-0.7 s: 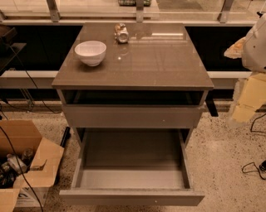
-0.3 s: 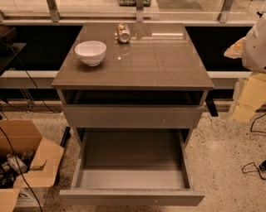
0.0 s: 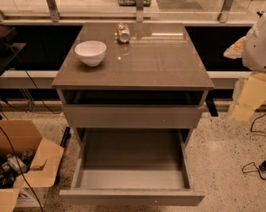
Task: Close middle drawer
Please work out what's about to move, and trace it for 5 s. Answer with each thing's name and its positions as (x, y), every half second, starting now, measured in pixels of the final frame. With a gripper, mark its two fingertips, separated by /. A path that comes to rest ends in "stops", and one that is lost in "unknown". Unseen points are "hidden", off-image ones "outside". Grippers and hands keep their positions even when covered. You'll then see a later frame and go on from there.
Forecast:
robot gripper: (224, 55)/(231, 123) (218, 91)/(222, 124) (216, 113)/(217, 128) (213, 127)/(212, 135) (203, 137)/(204, 145) (190, 163)/(192, 170) (182, 192)/(183, 197) (181, 198)/(182, 203) (177, 200)/(178, 205) (173, 200)/(174, 205) (172, 199)/(173, 203)

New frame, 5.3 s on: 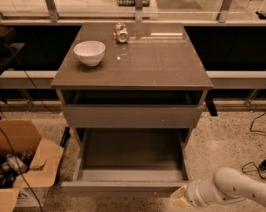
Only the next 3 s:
gray drawer: (132, 161) (132, 157) (132, 152) (132, 147) (133, 143) (133, 140) (133, 133)
robot gripper: (170, 197)/(172, 201) (168, 191)/(169, 195) (165, 185)/(166, 188) (162, 178)/(163, 181) (158, 171)/(159, 174) (154, 160)/(152, 165) (153, 151)/(148, 161)

